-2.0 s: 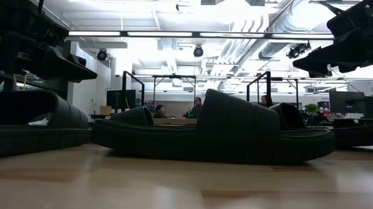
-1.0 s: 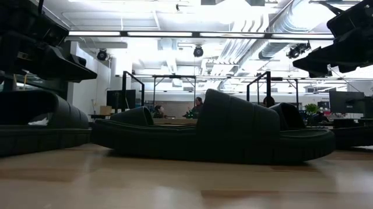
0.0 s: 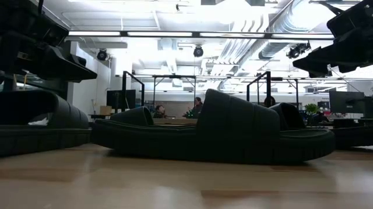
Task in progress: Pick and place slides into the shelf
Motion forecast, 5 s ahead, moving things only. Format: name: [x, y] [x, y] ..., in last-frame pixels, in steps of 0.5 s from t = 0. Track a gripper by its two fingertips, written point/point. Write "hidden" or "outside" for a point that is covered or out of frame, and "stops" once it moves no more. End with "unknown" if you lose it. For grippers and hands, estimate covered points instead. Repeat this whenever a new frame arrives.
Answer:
robot's left gripper: [99, 78]/[94, 77] [99, 78]/[93, 77] [102, 77]/[98, 77] [103, 74]/[99, 72] [106, 48]/[103, 43] [105, 20]/[101, 13] outside outside outside outside outside
robot's right gripper: [307, 59]/[293, 65] [307, 59]/[293, 66] [307, 58]/[293, 65] [295, 55]/[287, 66] [286, 56]/[284, 69] [289, 18]/[284, 34] outside outside outside outside outside

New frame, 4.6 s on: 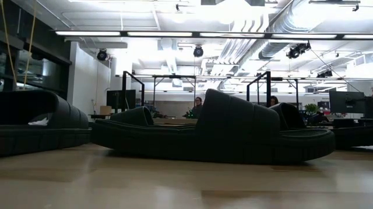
black slide sandal: [214, 132] [214, 132] [214, 132] [214, 132] [214, 132] [214, 132] [209, 132] [202, 129] [200, 118] [197, 112] [199, 93]
robot's left gripper: outside outside [136, 8]/outside [136, 8]/outside [136, 9]/outside [136, 9]/outside [136, 9]/[133, 0] [136, 9]/[133, 0] [136, 9]/[133, 1] [136, 26]/[134, 21] [136, 26]/[134, 22]
robot's right gripper: outside outside [265, 34]/[253, 38] [280, 75]/[262, 68] [275, 103]/[256, 88] [266, 123]/[247, 104] [249, 135]/[236, 113] [238, 125]/[231, 111] [233, 117]/[231, 113] [226, 115]/[226, 115] [225, 81]/[225, 81]

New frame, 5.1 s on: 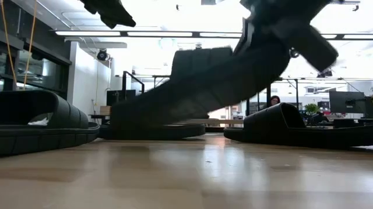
black slide sandal: [199, 89] [209, 17] [205, 1] hidden hidden hidden hidden hidden hidden hidden hidden
robot's left gripper: [136, 26]/[134, 22] [140, 15]/[138, 12] outside outside outside outside outside outside outside outside outside
robot's right gripper: [227, 72]/[227, 72] [238, 11]/[238, 11] outside outside outside outside outside outside outside outside outside

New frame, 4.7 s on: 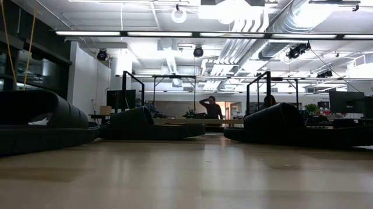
black slide sandal: hidden hidden hidden hidden hidden [168, 1] [150, 10] [154, 31] [155, 55] [153, 76] [153, 83]
robot's left gripper: outside outside outside outside outside outside [159, 5]/[160, 6] [160, 28]/[160, 28] [158, 53]/[158, 53] [154, 75]/[154, 75] [154, 80]/[154, 80]
robot's right gripper: outside outside outside outside outside [225, 10]/[226, 13] [230, 19]/[231, 24] [226, 11]/[225, 18] stops

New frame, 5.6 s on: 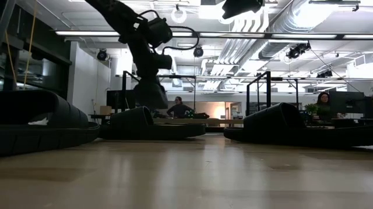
black slide sandal: [150, 93] [148, 104] [145, 106] [143, 107] [142, 107] [140, 107] stops
robot's left gripper: [152, 89]/[153, 90] [151, 98]/[151, 98] [147, 101]/[147, 101] [146, 103]/[146, 103] [143, 104]/[143, 106] [142, 102]/[142, 108] [145, 101]/[144, 108] [141, 101]/[140, 108] [140, 101]/[139, 108] [142, 98]/[140, 104] [147, 96]/[146, 102]
robot's right gripper: [223, 11]/[223, 17] [219, 19]/[219, 24] stops

